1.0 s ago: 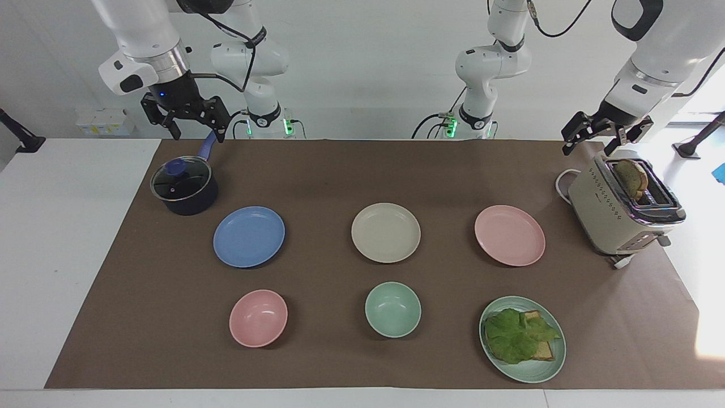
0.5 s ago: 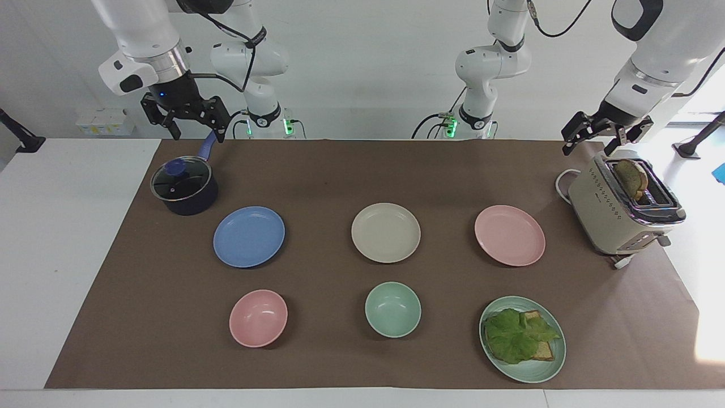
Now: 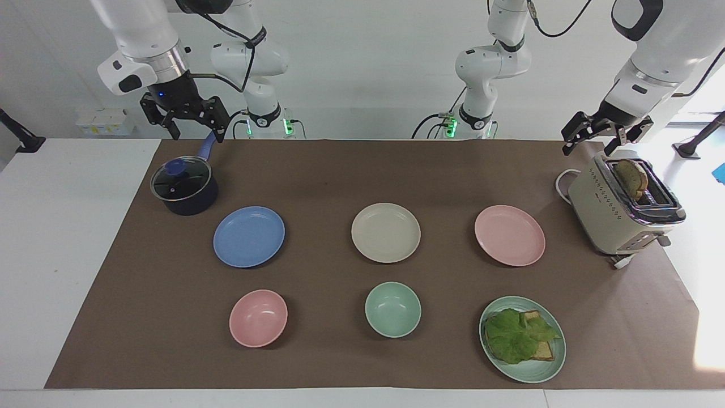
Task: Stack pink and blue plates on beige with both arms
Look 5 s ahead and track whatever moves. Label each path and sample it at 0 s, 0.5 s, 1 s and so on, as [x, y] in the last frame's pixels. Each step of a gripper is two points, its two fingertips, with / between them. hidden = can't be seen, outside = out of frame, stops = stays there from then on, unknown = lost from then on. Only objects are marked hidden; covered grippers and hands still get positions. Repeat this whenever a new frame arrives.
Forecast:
pink plate: [510, 235] [510, 235] [510, 235] [510, 235] [510, 235] [510, 235] [510, 233] [496, 220] [437, 212] [394, 217] [387, 227]
robot's left gripper: [568, 152]/[607, 152] [567, 152]/[607, 153] [561, 157]/[600, 158] [543, 195]/[576, 194] [528, 223]/[557, 219] [522, 228]/[547, 223] [532, 226]/[537, 224] [530, 206]/[532, 205] [463, 197]/[464, 197] [420, 208]/[421, 207] [410, 213]/[422, 211]
robot's right gripper: [179, 137]/[219, 140] [178, 137]/[219, 140] [178, 137]/[219, 140] [177, 137]/[218, 140] [175, 137]/[216, 140] [175, 154]/[215, 157] [188, 180]/[225, 182] [203, 226]/[236, 226] [197, 237]/[228, 234] [212, 239]/[223, 238] [218, 239]/[219, 239]

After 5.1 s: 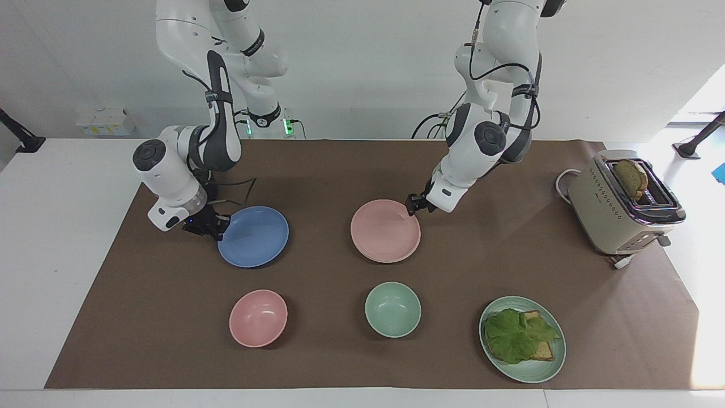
blue plate: [253, 236] [260, 237] [309, 222] [356, 215] [372, 222] [382, 229] stops
robot's left gripper: [412, 215]/[430, 211] [500, 209]/[529, 207] [546, 195]/[584, 198] [562, 182]/[601, 183] [563, 182]/[602, 183] [563, 182]/[602, 183] [563, 182]/[602, 183] [563, 182]/[602, 183] [559, 179]/[598, 180] stops
robot's right gripper: [218, 239]/[220, 239] [222, 232]/[224, 232] [272, 215]/[274, 215] [323, 206]/[325, 205] [337, 218]/[339, 218] [350, 224]/[353, 223] [339, 224]/[365, 220] [285, 214]/[319, 213] [212, 187]/[248, 192] [183, 155]/[222, 161] [170, 140]/[212, 145]

